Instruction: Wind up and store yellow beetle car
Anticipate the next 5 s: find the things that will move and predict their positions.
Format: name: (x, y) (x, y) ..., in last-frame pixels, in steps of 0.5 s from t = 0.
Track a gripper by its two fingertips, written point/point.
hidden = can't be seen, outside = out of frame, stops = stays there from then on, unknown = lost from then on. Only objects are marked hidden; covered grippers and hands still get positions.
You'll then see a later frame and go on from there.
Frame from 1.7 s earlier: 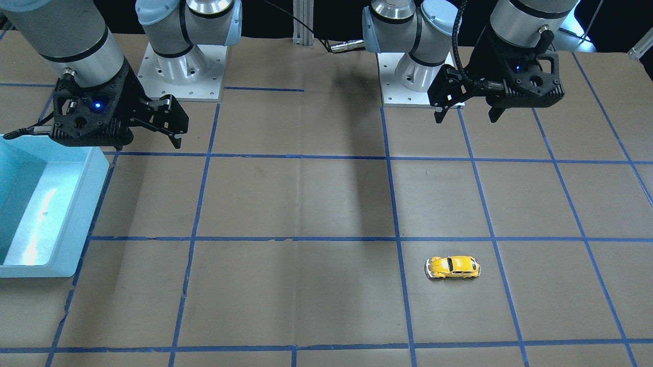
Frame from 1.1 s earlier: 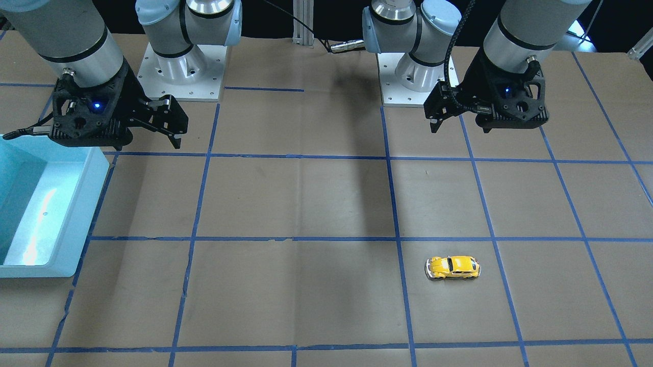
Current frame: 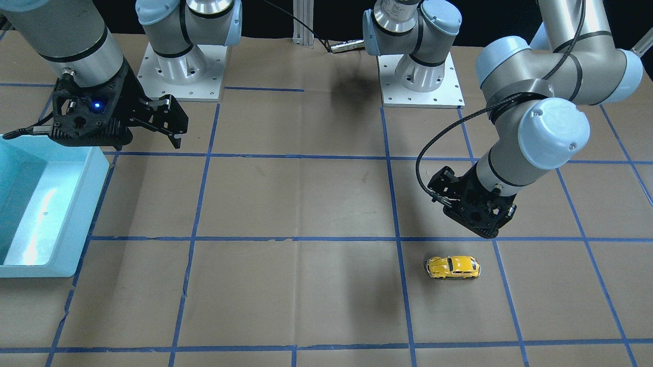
yellow beetle toy car: (453, 267) (453, 267) (453, 267) (453, 267) (453, 267) (453, 267) (453, 268) (453, 269) (457, 269) (462, 270) (467, 270)
robot's left gripper: (472, 222)/(436, 199) (465, 249)/(441, 215) (450, 269)/(439, 232) (447, 280)/(443, 243) (452, 291)/(448, 254) (462, 287)/(457, 251) (461, 285)/(455, 251) (459, 279)/(455, 257) (459, 277)/(456, 259) (461, 278)/(459, 260) (474, 279)/(471, 261)

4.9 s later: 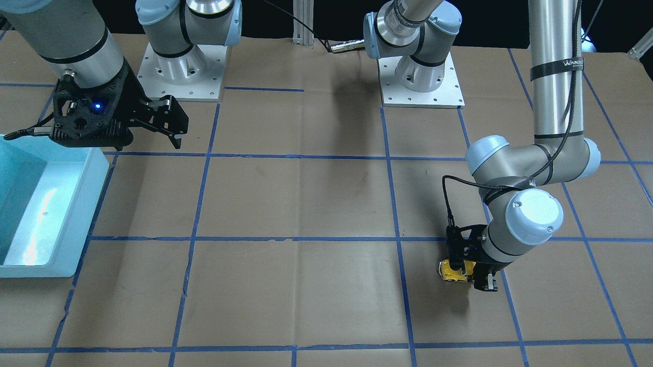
yellow beetle toy car: (465, 270) (473, 270) (480, 269) (488, 269) (493, 268) (499, 266) (494, 266) (488, 266) (482, 266) (457, 266) (420, 266)
robot's left gripper: (470, 279)/(467, 261) (482, 279)/(480, 261) (488, 279)/(485, 260) (492, 277)/(489, 259) (500, 276)/(496, 258) (505, 274)/(502, 257) (506, 275)/(502, 255) (511, 283)/(504, 247) stops

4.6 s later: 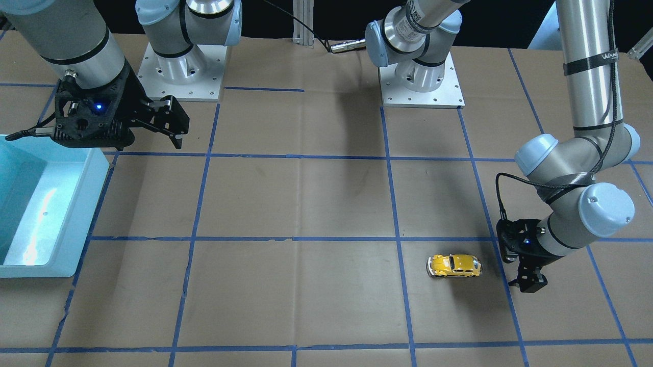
yellow beetle toy car: (454, 266) (414, 266) (374, 265) (333, 265) (292, 265) (270, 265) (256, 265) stops
robot's left gripper: (511, 283)/(504, 247) (511, 283)/(504, 247) (512, 283)/(504, 247) (517, 283)/(509, 246) (513, 272)/(499, 234) (490, 256)/(467, 216) (458, 221)/(423, 188) (456, 176)/(408, 160) (497, 139)/(445, 137) (495, 133)/(444, 133) (495, 128)/(444, 128)
robot's right gripper: (178, 144)/(125, 146) (178, 144)/(125, 146) (178, 144)/(125, 146) (178, 144)/(125, 146) (178, 144)/(126, 146) (178, 144)/(125, 146) (178, 144)/(125, 146) (174, 145)/(121, 146) (183, 154)/(132, 156) (232, 177)/(185, 184) (250, 185)/(206, 195)

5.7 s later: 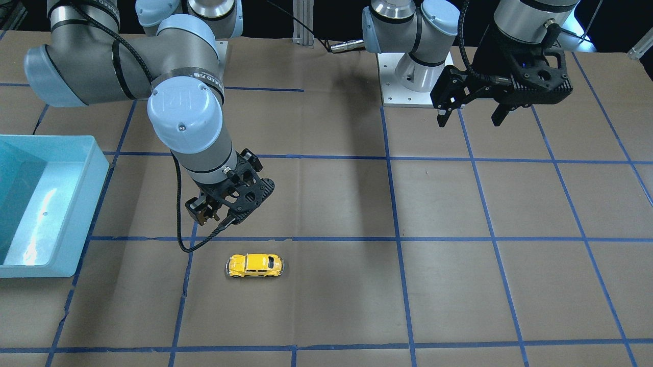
yellow beetle toy car: (256, 265) (256, 265) (256, 265) (256, 265) (256, 265) (256, 265) (255, 265) (253, 264) (237, 258) (191, 249) (133, 236)
robot's right gripper: (249, 184)/(217, 214) (248, 201)/(226, 238) (248, 218)/(235, 256) (251, 228)/(245, 266) (257, 237)/(254, 274) (259, 243)/(256, 278) (259, 249)/(256, 279) (257, 255)/(256, 274) (243, 247)/(238, 267) (207, 238)/(191, 256) (144, 225)/(120, 236)

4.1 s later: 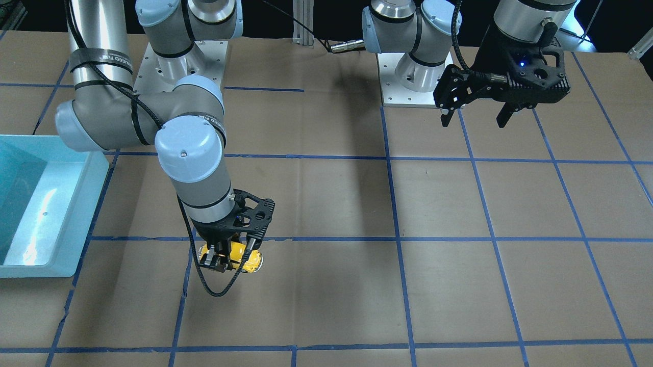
yellow beetle toy car: (232, 256) (175, 246) (114, 230) (50, 209) (8, 195) (23, 198) (35, 200) (40, 199) (45, 198) stops
robot's right gripper: (237, 246)/(228, 265) (192, 235)/(172, 251) (123, 223)/(97, 231) (48, 201)/(22, 204) (16, 187)/outside (34, 196)/(11, 198) (51, 199)/(30, 199) (55, 199)/(35, 198) (56, 198)/(28, 197) (41, 184)/outside (9, 167)/outside

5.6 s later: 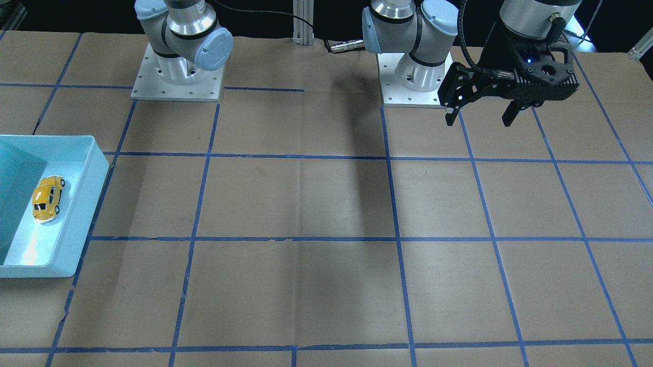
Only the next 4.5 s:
robot's left gripper: (502, 123)/(450, 122) (502, 121)/(450, 120) (503, 121)/(451, 120) (504, 122)/(451, 119) (503, 122)/(451, 119) (502, 126)/(450, 123) (494, 132)/(444, 129) (487, 128)/(438, 125) stops
robot's right gripper: outside outside outside (76, 111)/(10, 117) (155, 113)/(94, 119) (189, 108)/(131, 113) (189, 107)/(131, 109) (195, 104)/(139, 105) (198, 107)/(142, 109) (197, 108)/(141, 110)

